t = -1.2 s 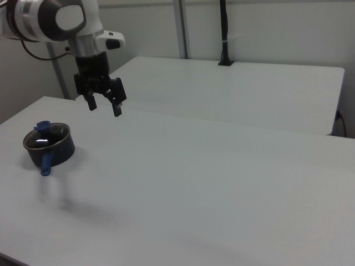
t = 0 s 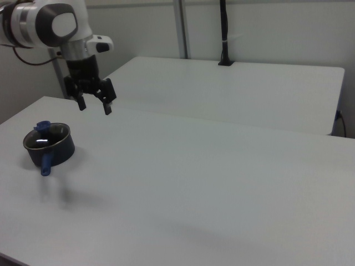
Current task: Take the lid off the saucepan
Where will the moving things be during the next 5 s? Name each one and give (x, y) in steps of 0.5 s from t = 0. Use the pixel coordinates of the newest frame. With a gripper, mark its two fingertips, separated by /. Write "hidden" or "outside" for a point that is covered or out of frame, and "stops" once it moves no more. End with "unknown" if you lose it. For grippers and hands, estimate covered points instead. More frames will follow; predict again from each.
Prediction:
glass lid with blue knob: (47, 135) (47, 135) (47, 135) (47, 135) (47, 135) (47, 135) (70, 133) (92, 131) (116, 143) (134, 173) (133, 186)
robot gripper: (83, 109)/(108, 114) (54, 113)/(79, 115) (34, 119)/(58, 119) (32, 126)/(54, 126) (35, 127)/(51, 126) (37, 127)/(48, 127) (60, 125)/(72, 125) (83, 123)/(95, 122) (107, 134)/(121, 133) (124, 162)/(140, 163) (118, 169)/(140, 173)

